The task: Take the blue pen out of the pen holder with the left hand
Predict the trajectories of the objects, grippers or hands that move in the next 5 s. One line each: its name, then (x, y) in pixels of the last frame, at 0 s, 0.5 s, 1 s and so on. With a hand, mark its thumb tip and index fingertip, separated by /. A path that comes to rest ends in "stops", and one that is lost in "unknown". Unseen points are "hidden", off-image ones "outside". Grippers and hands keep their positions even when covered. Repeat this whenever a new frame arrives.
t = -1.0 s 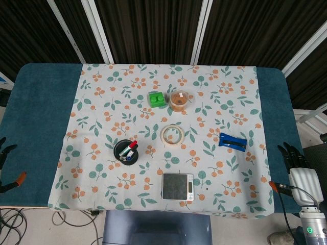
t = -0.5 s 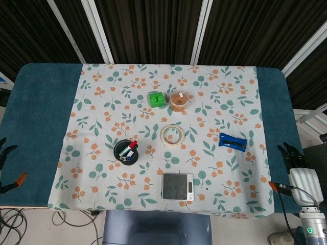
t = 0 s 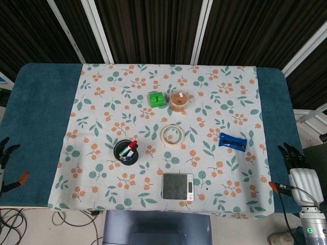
blue-capped marker pen: (125, 158) (125, 158) (125, 158) (125, 158) (125, 158) (125, 158) (125, 158) (125, 158) (124, 158) (125, 156) (96, 145)
left robot hand: (28, 172)/(20, 145) (65, 166)/(66, 142) (98, 162)/(103, 143) (116, 161)/(120, 146) (122, 162)/(125, 149) (124, 161)/(128, 151) (126, 161)/(129, 153) (127, 161)/(130, 154) (126, 161)/(128, 155) (125, 162)/(127, 156) (93, 152)/(95, 146)

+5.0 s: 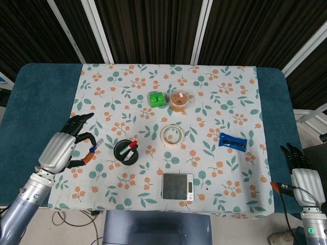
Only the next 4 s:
blue-capped marker pen: (96, 145) (81, 140) (102, 134) (110, 138) (109, 142) (111, 149) (116, 159) stops
left robot hand: (93, 152)/(95, 146) (78, 145)/(78, 139) (101, 137)/(102, 133) (110, 140)/(111, 135) (108, 144)/(110, 140) (106, 152)/(109, 141) (95, 160)/(101, 137) (59, 161)/(60, 132) (42, 177)/(38, 146)

